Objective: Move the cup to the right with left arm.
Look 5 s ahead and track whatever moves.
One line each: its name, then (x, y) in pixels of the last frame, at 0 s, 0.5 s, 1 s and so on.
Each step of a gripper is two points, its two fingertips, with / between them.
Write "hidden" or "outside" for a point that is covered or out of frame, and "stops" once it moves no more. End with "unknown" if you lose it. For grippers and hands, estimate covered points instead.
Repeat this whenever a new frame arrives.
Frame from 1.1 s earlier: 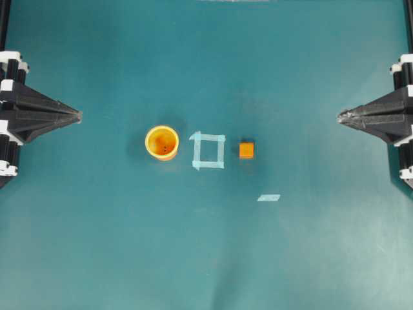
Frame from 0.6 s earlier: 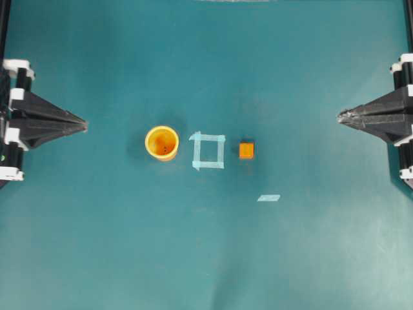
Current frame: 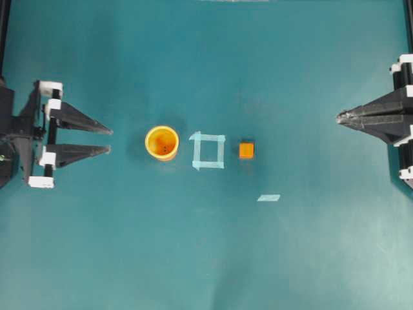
orange cup: (162, 143) (162, 143) (163, 144) (164, 145) (168, 147) (170, 142) (198, 138) (227, 133) (279, 131) (318, 134) (329, 135)
robot's left gripper: (107, 127)/(105, 151) (124, 118)/(123, 156) (144, 125)/(144, 163) (159, 129)/(159, 167) (173, 129)/(173, 168) (173, 128)/(174, 160) (178, 121)/(179, 155) (223, 117)/(223, 153) (282, 116)/(283, 152) (326, 121)/(328, 156) (340, 121)/(342, 157)
robot's right gripper: (348, 129)/(346, 112) (348, 129)/(346, 112) (347, 128)/(346, 112) (347, 128)/(345, 111) (347, 127)/(346, 110) (347, 127)/(345, 111) (347, 127)/(346, 110) (348, 125)/(347, 108) (354, 123)/(352, 106) (360, 121)/(359, 103) (363, 120)/(361, 102)

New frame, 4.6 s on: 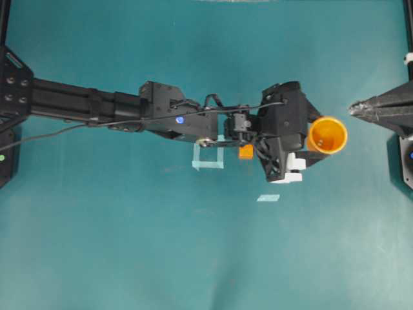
orange cup: (327, 135) (330, 135) (333, 134) (333, 146) (334, 157) (333, 144) (332, 136) (332, 135) (333, 135) (334, 137) (335, 139)
robot's left gripper: (331, 120)/(332, 156) (339, 121)/(341, 156) (337, 122)/(339, 157) (335, 127)/(336, 162) (338, 146)/(338, 182) (338, 136)/(339, 171) (337, 122)/(339, 157) stops
robot's right gripper: (361, 120)/(359, 103) (364, 119)/(362, 101) (365, 118)/(364, 100) (372, 115)/(370, 97) (372, 117)/(370, 99) (372, 117)/(370, 99) (375, 115)/(373, 97) stops

